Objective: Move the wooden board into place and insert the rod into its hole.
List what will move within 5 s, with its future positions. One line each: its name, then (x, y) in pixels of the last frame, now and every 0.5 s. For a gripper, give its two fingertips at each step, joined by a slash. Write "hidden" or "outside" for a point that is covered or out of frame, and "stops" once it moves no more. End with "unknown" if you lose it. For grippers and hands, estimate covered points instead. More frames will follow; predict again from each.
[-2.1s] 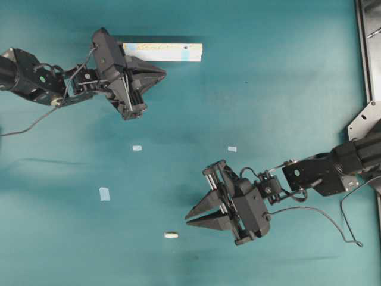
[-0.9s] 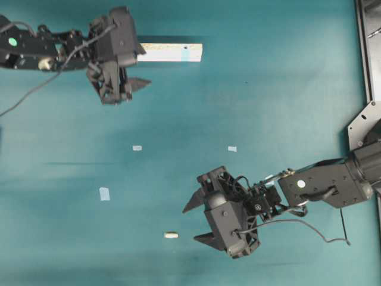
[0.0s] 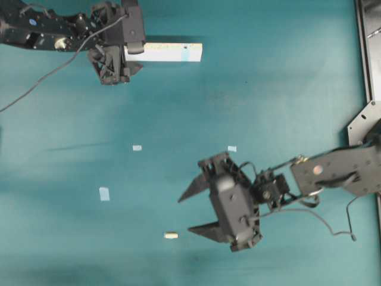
white wooden board: (149, 52) (149, 52) (149, 56) (152, 61) (171, 74) (213, 116) (239, 136) (248, 145) (252, 149) stops
robot's left gripper: (140, 32)/(146, 69) (138, 33)/(144, 70) (138, 48)/(140, 59) (141, 54)/(143, 65) (157, 67)/(159, 79) (196, 109)/(197, 121) (227, 131)/(228, 142) (229, 139)/(230, 150) (240, 143)/(240, 154) (238, 139)/(239, 150) (236, 124)/(239, 160)
robot's right gripper: (191, 236)/(180, 198) (176, 218)/(165, 170) (175, 217)/(165, 170) (175, 217)/(165, 169) stops

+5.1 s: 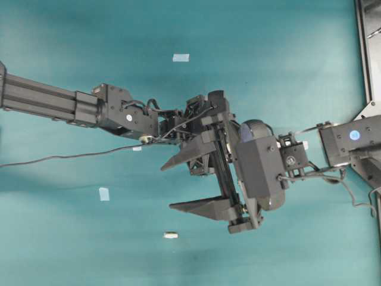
robot's left gripper: (235, 124)/(239, 160) (204, 134)/(205, 172) (201, 134)/(202, 172) (205, 135)/(206, 171) stops
robot's right gripper: (175, 213)/(165, 166) (177, 212)/(168, 166) (181, 235)/(173, 194) (172, 243)/(170, 204) (166, 244)/(170, 209) (161, 255)/(166, 221) (161, 252)/(166, 220) (159, 249)/(163, 225) (161, 242)/(163, 230) (163, 239)/(163, 234) (156, 234)/(156, 229)

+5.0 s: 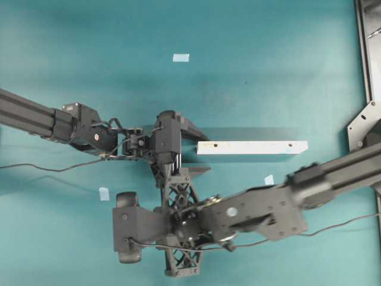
short wooden rod: hidden hidden (217, 177) (241, 137) (247, 119) (243, 126) (233, 135) (232, 136) (231, 137) (216, 141) (211, 141)
robot's left gripper: (206, 135)/(207, 171) (206, 135)/(207, 171) (208, 135)/(209, 170) (216, 134)/(218, 168) (217, 137)/(218, 161) (217, 137)/(219, 159) (215, 137)/(216, 159) (213, 138)/(214, 154) (211, 139)/(212, 150) stops
robot's right gripper: (155, 234)/(156, 228) (182, 217)/(182, 211) (210, 183)/(210, 177) (244, 142)/(243, 136) (256, 118)/(255, 112) (247, 127)/(246, 122) (235, 136)/(235, 131) (235, 136)/(234, 131) (234, 137)/(233, 132) (217, 141)/(216, 137) (213, 139)/(212, 135)

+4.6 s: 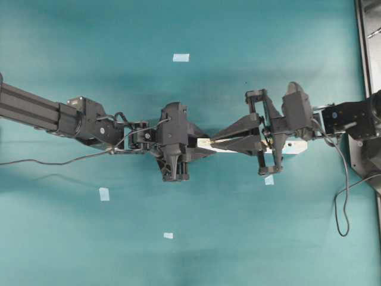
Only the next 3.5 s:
robot's right gripper: (215, 142)/(214, 137) (213, 140)/(212, 135) (210, 139)/(209, 135) (213, 141)/(213, 136) (221, 140)/(221, 136) (227, 142)/(227, 141) (222, 136)/(222, 136) (237, 141)/(238, 112)

